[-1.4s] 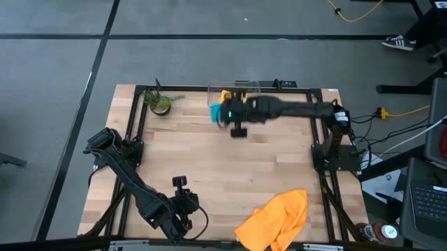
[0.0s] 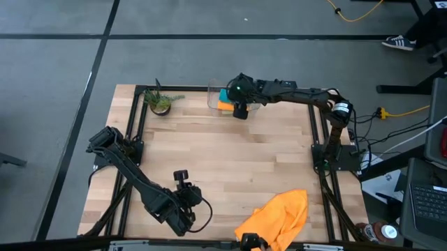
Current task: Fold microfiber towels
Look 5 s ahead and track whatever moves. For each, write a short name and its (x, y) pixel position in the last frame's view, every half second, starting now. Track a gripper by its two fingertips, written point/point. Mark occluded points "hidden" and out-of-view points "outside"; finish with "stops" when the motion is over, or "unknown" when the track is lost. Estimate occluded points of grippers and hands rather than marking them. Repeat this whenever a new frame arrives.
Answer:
orange microfiber towel: (275, 221) (275, 221) (275, 221) (275, 221) (275, 221) (275, 221) (275, 221) (270, 215) (258, 200) (245, 184) (238, 175)
robot's right gripper: (234, 103)/(236, 93) (232, 94)/(237, 85) (231, 103)/(236, 95) (229, 101)/(235, 93) (254, 110)/(260, 101) (277, 145)/(283, 135) (279, 178)/(284, 167) (278, 211)/(282, 202) (269, 212)/(273, 203) (243, 178)/(247, 170) (235, 171)/(239, 163)

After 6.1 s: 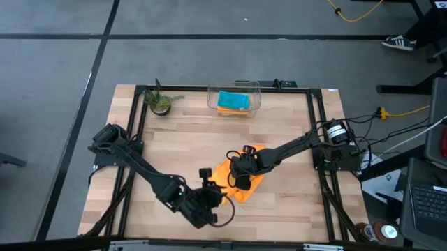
robot's left gripper: (227, 189)/(227, 193) (220, 176)/(221, 179) (221, 184)/(222, 188) (222, 179)/(223, 183) (204, 171)/(208, 178) (202, 171)/(207, 178) (200, 175)/(204, 182) (177, 161)/(180, 170) (193, 176)/(196, 183) (201, 181)/(204, 188) (201, 186)/(204, 193)
robot's right gripper: (237, 172)/(239, 163) (234, 172)/(237, 163) (232, 172)/(236, 164) (232, 172)/(235, 163) (263, 168)/(264, 159) (284, 156)/(284, 147) (273, 159)/(276, 151) (269, 153)/(273, 145) (266, 146)/(270, 139) (262, 144)/(265, 137) (258, 146)/(261, 139)

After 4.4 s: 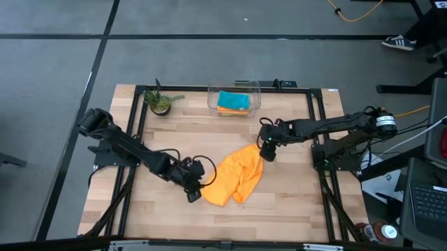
orange microfiber towel: (235, 174) (235, 174) (235, 174) (235, 174) (235, 174) (234, 174) (233, 170) (232, 161) (230, 152) (237, 182) (232, 175)
robot's left gripper: (202, 179)/(204, 187) (202, 186)/(204, 193) (201, 183)/(204, 190) (199, 182)/(201, 189) (200, 183)/(201, 190) (202, 185)/(202, 186) (203, 184)/(203, 184) (194, 162)/(194, 162) (201, 146)/(201, 146) (197, 180)/(197, 180) (186, 161)/(186, 161)
robot's right gripper: (262, 145)/(266, 137) (259, 147)/(261, 139) (255, 147)/(257, 140) (256, 149)/(257, 141) (254, 147)/(256, 140) (253, 147)/(255, 139) (254, 142)/(254, 142) (255, 131)/(255, 131) (269, 121)/(269, 121) (273, 154)/(273, 154) (260, 139)/(260, 139)

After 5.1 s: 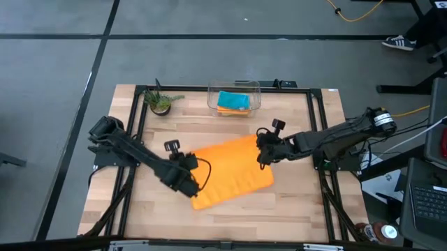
orange microfiber towel: (230, 171) (230, 169) (228, 174) (228, 175) (228, 175) (228, 175) (228, 175) (227, 175) (225, 176) (221, 178) (221, 177)
robot's left gripper: (183, 155)/(183, 155) (190, 165)/(190, 165) (197, 187)/(197, 187) (195, 192)/(195, 193) (194, 196)/(196, 203) (199, 196)/(200, 203) (200, 188)/(202, 195) stops
robot's right gripper: (259, 135)/(259, 135) (260, 141)/(260, 141) (267, 161)/(267, 161) (270, 179)/(270, 174) (271, 183)/(271, 171) (266, 185)/(267, 173) (234, 180)/(238, 169) (223, 168)/(231, 159) (221, 175)/(226, 165) (216, 178)/(213, 167) (209, 170)/(210, 158)

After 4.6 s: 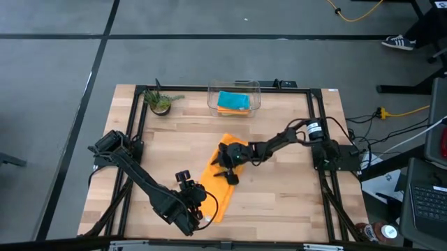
orange microfiber towel: (221, 178) (221, 177) (221, 177) (221, 176) (218, 175) (214, 173) stops
robot's left gripper: (200, 185)/(202, 193) (200, 186)/(202, 193) (201, 187)/(203, 194) (202, 188)/(204, 195) (202, 187)/(205, 194) (203, 188)/(205, 195) (204, 195)/(207, 202) (206, 204)/(207, 212) (206, 204)/(208, 216) (210, 209)/(210, 222) (210, 207)/(210, 218)
robot's right gripper: (215, 176)/(212, 165) (209, 171)/(211, 159) (216, 169)/(223, 159) (216, 171)/(223, 162) (211, 178)/(215, 167) (206, 174)/(206, 163) (214, 187)/(211, 174) (232, 217)/(226, 204) (234, 216)/(229, 203) (236, 215)/(231, 203) (233, 210)/(230, 197)

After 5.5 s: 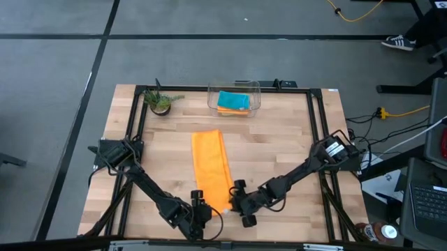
orange microfiber towel: (213, 172) (214, 175) (216, 186) (218, 201) (217, 195) (217, 190) (217, 187) stops
robot's left gripper: (209, 206)/(209, 215) (211, 210)/(211, 214) (218, 223)/(218, 223) (223, 237)/(223, 237) (209, 200)/(209, 200) (204, 187)/(204, 187) (202, 178)/(203, 182) (198, 175)/(200, 181) (217, 209)/(218, 216) (217, 213)/(216, 221) (216, 205)/(216, 217)
robot's right gripper: (234, 210)/(232, 202) (233, 208)/(233, 208) (236, 214)/(236, 214) (236, 220)/(236, 220) (225, 189)/(225, 189) (219, 172)/(219, 172) (221, 172)/(221, 167) (224, 172)/(225, 161) (239, 197)/(236, 186) (239, 209)/(235, 198) (239, 206)/(235, 195)

